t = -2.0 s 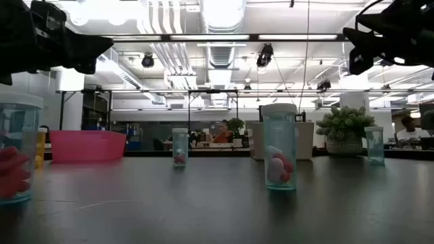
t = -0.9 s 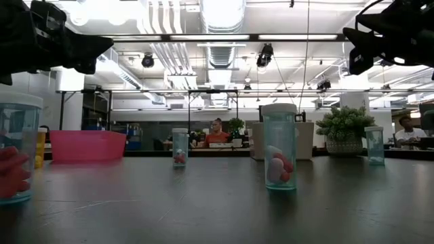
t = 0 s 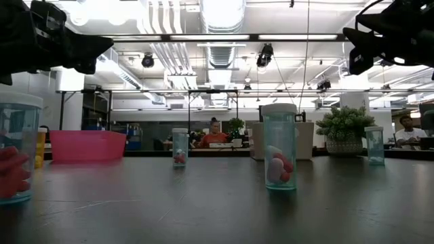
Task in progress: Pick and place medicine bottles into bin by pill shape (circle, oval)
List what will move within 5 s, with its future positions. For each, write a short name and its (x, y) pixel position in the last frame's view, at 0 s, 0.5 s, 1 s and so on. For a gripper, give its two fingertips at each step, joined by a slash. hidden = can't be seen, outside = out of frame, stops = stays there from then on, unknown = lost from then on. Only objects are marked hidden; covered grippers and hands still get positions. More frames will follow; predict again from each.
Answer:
left gripper: (113, 42)/(112, 39) (113, 42)/(112, 39) (113, 42)/(112, 39) (113, 42)/(112, 39) (112, 40)/(111, 36) (109, 31)/(108, 26) (104, 10)/(102, 6) outside outside outside outside
right gripper: (343, 30)/(344, 33) (343, 30)/(344, 33) (343, 30)/(344, 33) (343, 30)/(344, 33) (344, 27)/(341, 34) (344, 24)/(336, 38) (335, 31)/(332, 43) (335, 5)/(332, 11) outside (245, 32)/(249, 39) (214, 33)/(218, 39)

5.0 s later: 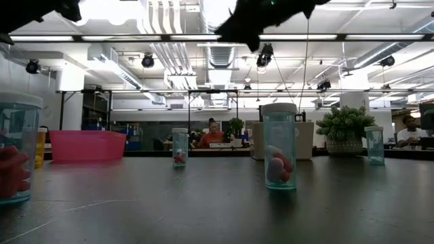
right gripper: (214, 33)/(218, 39) (190, 38)/(193, 47) (193, 55)/(197, 64) (185, 87)/(191, 93) (177, 125)/(184, 129) (174, 135)/(184, 134) (174, 135)/(184, 134) (175, 136)/(184, 134) (175, 136)/(184, 134) (177, 135)/(184, 133) (177, 131)/(183, 130)

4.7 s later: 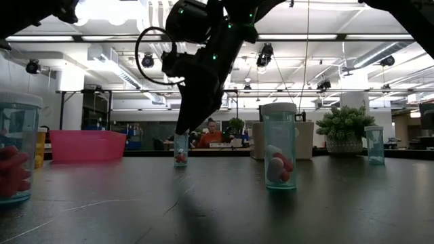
small teal bottle with red pills: (181, 147) (181, 147) (181, 147) (180, 147) (180, 147) (180, 147) (180, 147) (180, 147) (219, 111) (242, 90) hidden
right gripper: (178, 134)/(184, 133) (177, 128)/(182, 128) (176, 123)/(180, 123) (175, 119)/(180, 121) (175, 124)/(182, 125) (174, 138)/(187, 135) (175, 142)/(187, 138) (176, 140)/(186, 138) (215, 108)/(224, 106) (244, 97)/(253, 95) (261, 116)/(269, 114)

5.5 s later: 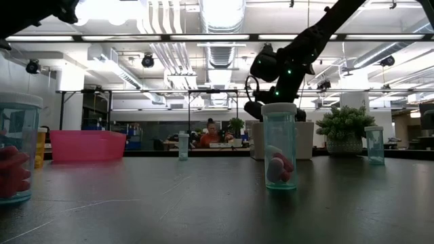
right gripper: (277, 136)/(284, 134) (273, 130)/(281, 129) (272, 129)/(281, 128) (267, 131)/(279, 131) (268, 128)/(280, 127) (259, 113)/(267, 112) (251, 98)/(254, 97) (260, 75)/(263, 75) (270, 52)/(272, 53) (277, 33)/(279, 36) (277, 33)/(279, 36)

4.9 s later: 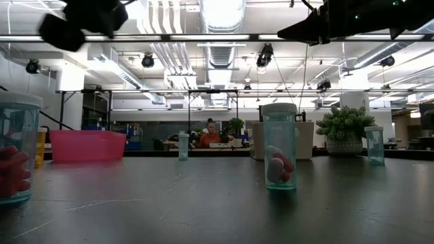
amber pill bottle: (37, 148) (37, 148) (37, 148) (37, 148) (37, 148) (39, 148) (67, 125) (87, 120) (107, 114) (112, 131) (113, 139)
left gripper: (112, 37)/(108, 36) (36, 75)/(31, 75) (37, 96)/(28, 96) (47, 117)/(16, 115) (49, 142)/(20, 139) (45, 142)/(33, 140) (73, 119)/(59, 117) (92, 116)/(80, 114) (111, 112)/(102, 110) (117, 130)/(107, 128) (118, 138)/(108, 136)

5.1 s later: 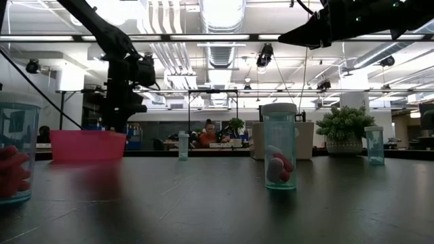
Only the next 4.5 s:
left gripper: (118, 139)/(108, 137) (120, 140)/(108, 138) (122, 141)/(107, 138) (129, 119)/(118, 117) (141, 98)/(135, 97) (158, 81)/(154, 81) outside outside outside outside
right gripper: (278, 37)/(279, 40) (278, 37)/(279, 40) (278, 37)/(279, 40) (278, 37)/(279, 40) (278, 39)/(280, 42) (279, 41)/(280, 44) (277, 38)/(279, 41) (276, 33)/(277, 36) (274, 28)/(276, 31) (273, 21)/(275, 24)

